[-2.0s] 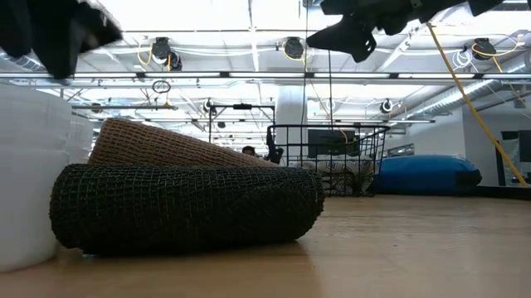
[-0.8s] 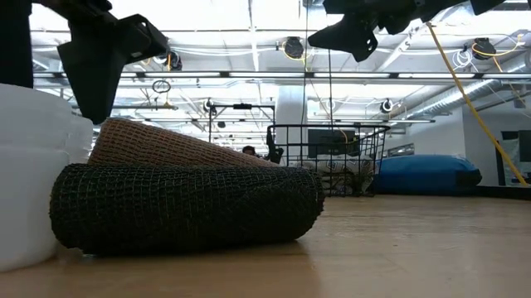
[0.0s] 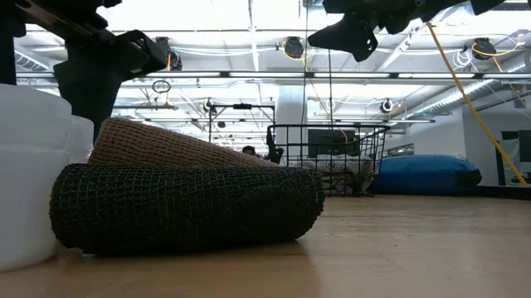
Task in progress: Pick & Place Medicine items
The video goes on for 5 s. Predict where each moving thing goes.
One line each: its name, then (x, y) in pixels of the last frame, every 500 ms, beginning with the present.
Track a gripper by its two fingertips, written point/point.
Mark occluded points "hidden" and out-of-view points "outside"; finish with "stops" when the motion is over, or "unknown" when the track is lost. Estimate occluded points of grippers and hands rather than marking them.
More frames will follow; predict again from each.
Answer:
white plastic medicine bottle: (55, 172) (60, 172) (112, 138) (165, 103) (210, 87) hidden hidden hidden hidden hidden hidden
robot's left gripper: (98, 152)/(14, 144) (99, 148)/(50, 144) (112, 106)/(76, 96) (190, 29)/(184, 16) (212, 81)/(215, 79) (210, 141)/(213, 141) (208, 158)/(212, 159) (212, 159)/(217, 159) (213, 159)/(219, 159) (215, 159)/(221, 159) (216, 171)/(221, 171)
robot's right gripper: (325, 12)/(314, 44) (325, 12)/(314, 43) (325, 13)/(314, 44) (324, 11)/(313, 43) outside/(326, 3) outside/(358, 1) outside outside/(350, 2) stops

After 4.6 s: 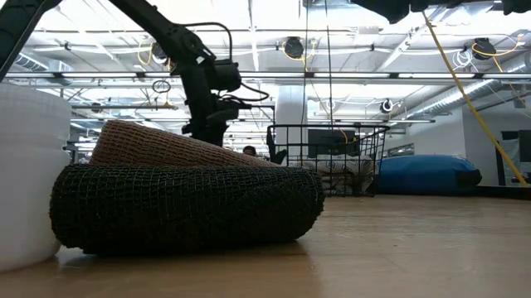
white plastic medicine bottle: (30, 176) (30, 176) (30, 176) (30, 176) (30, 176) (30, 176) (29, 176) (25, 176) (21, 176) stops
robot's left gripper: (216, 159)/(222, 159) (217, 174)/(222, 174) (218, 171)/(225, 171) (219, 163)/(227, 164) (221, 109)/(228, 106) (210, 31)/(198, 12) outside (88, 21)/outside (73, 83)/outside (80, 141)/outside (74, 158)/outside

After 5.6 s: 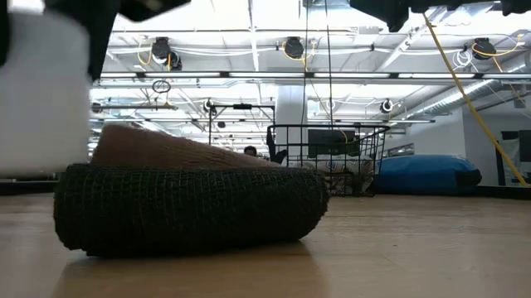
white plastic medicine bottle: (42, 96) (207, 8) (230, 50) (233, 110) (239, 148) (243, 159) hidden hidden hidden hidden hidden
tan bandage roll: (192, 178) (199, 186) stops
robot's left gripper: (85, 96)/(18, 83) outside (231, 49)/(233, 44) (236, 107)/(239, 106) (241, 147)/(245, 147) (247, 154)/(251, 153) (250, 169)/(254, 169) (254, 172)/(258, 172) (253, 172)/(259, 172) (252, 172)/(260, 171) (253, 141)/(260, 140)
robot's right gripper: outside/(349, 5) outside/(349, 6) outside/(349, 4) (361, 2)/(351, 18) stops

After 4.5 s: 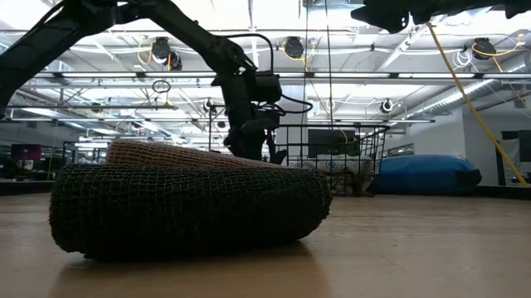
dark green bandage roll: (188, 211) (188, 211) (188, 211) (188, 211) (188, 211) (188, 211) (188, 211) (190, 211) (186, 198) (191, 38) (294, 53)
tan bandage roll: (199, 186) (199, 186) (199, 186) (199, 186) (199, 186) (199, 186) (199, 186) (199, 186) (200, 197) (195, 207) (195, 206)
robot's left gripper: (252, 171)/(260, 170) (253, 137)/(261, 136) (232, 51)/(236, 39) (187, 6)/outside (135, 27)/(120, 6) (118, 25)/(100, 3) (118, 26)/(100, 4) (118, 26)/(100, 4) (118, 26)/(100, 4) (118, 25)/(100, 4) (127, 10)/outside
robot's right gripper: (360, 3)/(351, 18) (360, 4)/(351, 19) (361, 4)/(351, 18) outside/(351, 17) outside/(354, 19) outside/(346, 32) outside/(284, 22) (328, 145)/(286, 151) (297, 201)/(277, 191) (288, 49)/(285, 52) (327, 61)/(326, 63)

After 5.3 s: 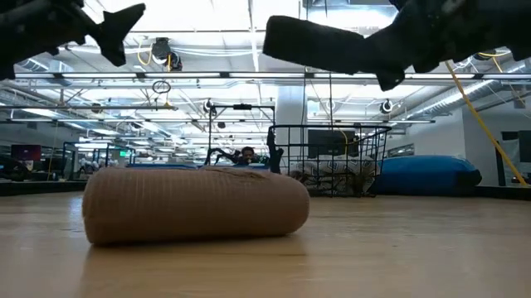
dark green bandage roll: (315, 46) (309, 55) (308, 55) (308, 56) (307, 56) (289, 52) (249, 59) (213, 89) (177, 119) (175, 145) (177, 152)
robot's left gripper: (147, 5)/outside outside (285, 35)/outside (303, 51)/(307, 33) (309, 76)/(317, 69) (312, 68)/(315, 65) (242, 54)/(245, 52) (171, 97)/(179, 95) (175, 124)/(184, 121) (181, 151)/(191, 148) (182, 157)/(191, 155)
robot's right gripper: (342, 57)/(340, 60) (333, 64)/(332, 68) (333, 66)/(332, 69) (333, 68)/(332, 71) (333, 70)/(332, 73) (334, 70)/(333, 73) (341, 57)/(337, 67) (339, 52)/(335, 63) stops

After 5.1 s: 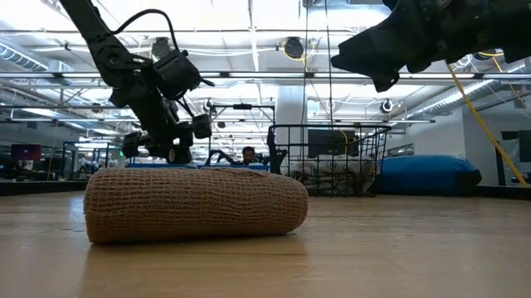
pink bandage roll: hidden hidden hidden hidden hidden hidden hidden hidden (201, 170) (183, 60) (159, 79)
robot's left gripper: (183, 158)/(192, 156) (181, 158)/(192, 155) (180, 161)/(198, 156) (221, 120)/(231, 110) (217, 10)/outside (199, 89)/(196, 64) (202, 191)/(196, 193) (205, 197)/(204, 198) (213, 173)/(216, 172) (189, 63)/(197, 60) (163, 80)/(172, 80)

